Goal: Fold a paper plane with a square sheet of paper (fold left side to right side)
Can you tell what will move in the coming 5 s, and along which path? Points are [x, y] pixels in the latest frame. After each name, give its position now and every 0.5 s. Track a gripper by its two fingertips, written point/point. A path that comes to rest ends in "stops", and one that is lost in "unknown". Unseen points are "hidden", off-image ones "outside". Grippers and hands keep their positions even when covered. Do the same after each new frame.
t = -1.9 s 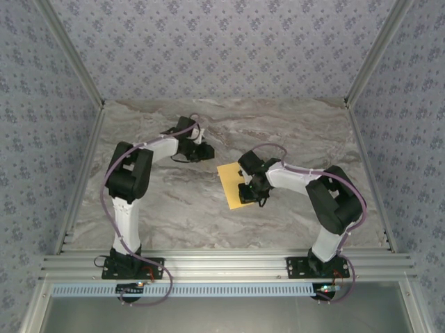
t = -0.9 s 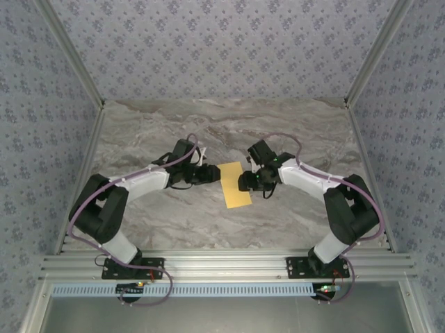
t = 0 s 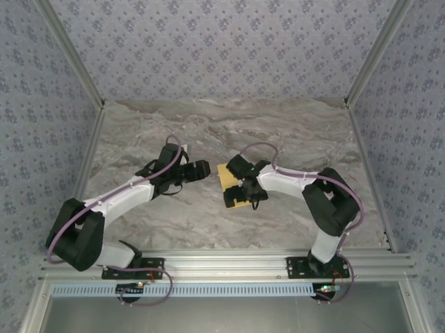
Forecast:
robot's left gripper: [192, 173]/[208, 168] [191, 174]/[207, 170] [201, 177]/[212, 174] [223, 183]/[231, 181] [222, 188]/[229, 187] [222, 188]/[228, 187] [222, 188]/[228, 187] [222, 188]/[228, 187] [222, 188]/[228, 186] [215, 181]/[227, 180] [223, 195]/[237, 204]
robot's right gripper: [231, 204]/[254, 199] [224, 207]/[247, 201] [225, 195]/[248, 192] [249, 190]/[265, 194] [248, 189]/[263, 193] [243, 192]/[255, 195] [237, 199]/[249, 203] [236, 200]/[247, 204] [234, 193]/[244, 198] [233, 185]/[242, 190] [230, 173]/[238, 179]

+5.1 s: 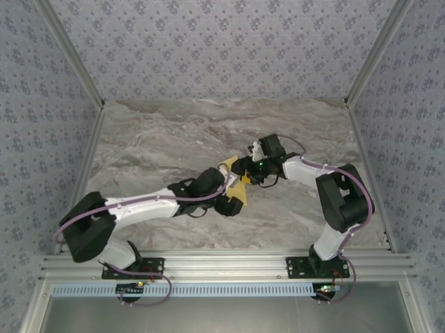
robot's left gripper: [225, 196]/[240, 205] [230, 191]/[244, 202] [233, 194]/[239, 199] [233, 199]/[234, 200] [231, 196]/[231, 196] [222, 193]/[222, 193] [220, 191]/[220, 191] [220, 190]/[220, 190] stops
robot's right gripper: [230, 173]/[238, 179] [229, 173]/[237, 179] [229, 175]/[237, 180] [229, 175]/[238, 180] [240, 154]/[251, 160] [244, 190]/[245, 190] [242, 201]/[242, 201] stops

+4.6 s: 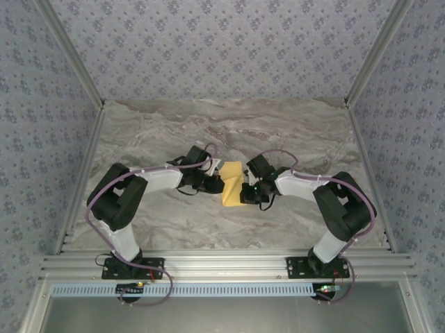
robot's right gripper: [242, 202]/[242, 202] [242, 202]/[242, 202] [242, 202]/[242, 202] [242, 202]/[242, 202] [242, 202]/[242, 202] [242, 202]/[242, 202] [242, 202]/[242, 202] [237, 188]/[237, 188] [229, 183]/[229, 183] [231, 187]/[231, 187] [232, 188]/[232, 188]

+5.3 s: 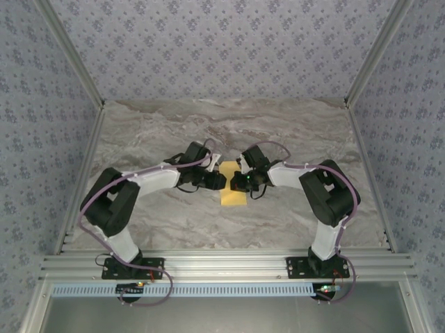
robot's left gripper: [222, 184]/[225, 185] [223, 194]/[227, 195] [226, 199]/[229, 200] [225, 203]/[228, 203] [224, 206]/[227, 206] [226, 204]/[228, 204] [228, 198]/[230, 198] [226, 203]/[228, 203] stops

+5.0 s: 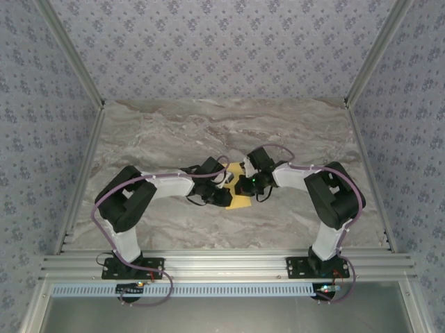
robot's left gripper: [227, 204]/[229, 204] [227, 204]/[229, 204] [228, 204]/[229, 204] [228, 204]/[230, 204] [231, 198]/[233, 198] [234, 198]/[236, 198] [233, 200]/[235, 200] [228, 206]/[230, 207] [218, 213]/[220, 213] [215, 188]/[223, 186] [225, 186]/[230, 185]
robot's right gripper: [236, 193]/[236, 193] [246, 184]/[246, 184] [239, 186]/[239, 186] [238, 190]/[238, 190] [238, 190]/[238, 190] [237, 190]/[237, 190] [237, 190]/[237, 190] [237, 191]/[237, 191] [237, 191]/[237, 191] [242, 179]/[252, 179] [245, 185]/[256, 186]

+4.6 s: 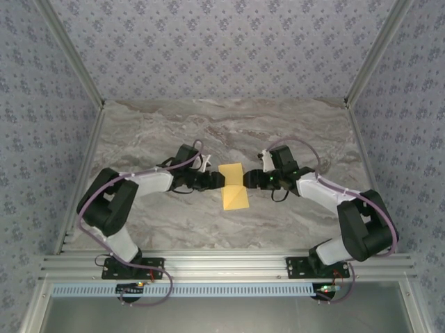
yellow paper sheet: [234, 187] [234, 187] [233, 185] [233, 183] [237, 160] [226, 136] [219, 134] [220, 136] [212, 160] [200, 189] [205, 199]
robot's left gripper: [217, 186]/[226, 185] [227, 186]/[229, 185] [225, 183]/[225, 183] [221, 186]/[222, 186] [195, 171]/[209, 165] [212, 148]/[218, 144] [217, 144]/[219, 143] [217, 147]/[218, 147] [209, 171]/[209, 171] [198, 183]/[200, 184] [210, 192]/[211, 193]
robot's right gripper: [243, 182]/[254, 182] [244, 185]/[256, 186] [235, 189]/[247, 190] [230, 185]/[235, 186] [241, 163]/[241, 163] [224, 142]/[224, 142] [222, 139]/[222, 139] [228, 139]/[232, 139] [269, 154]/[291, 155] [286, 166]/[312, 170] [291, 167]/[318, 172]

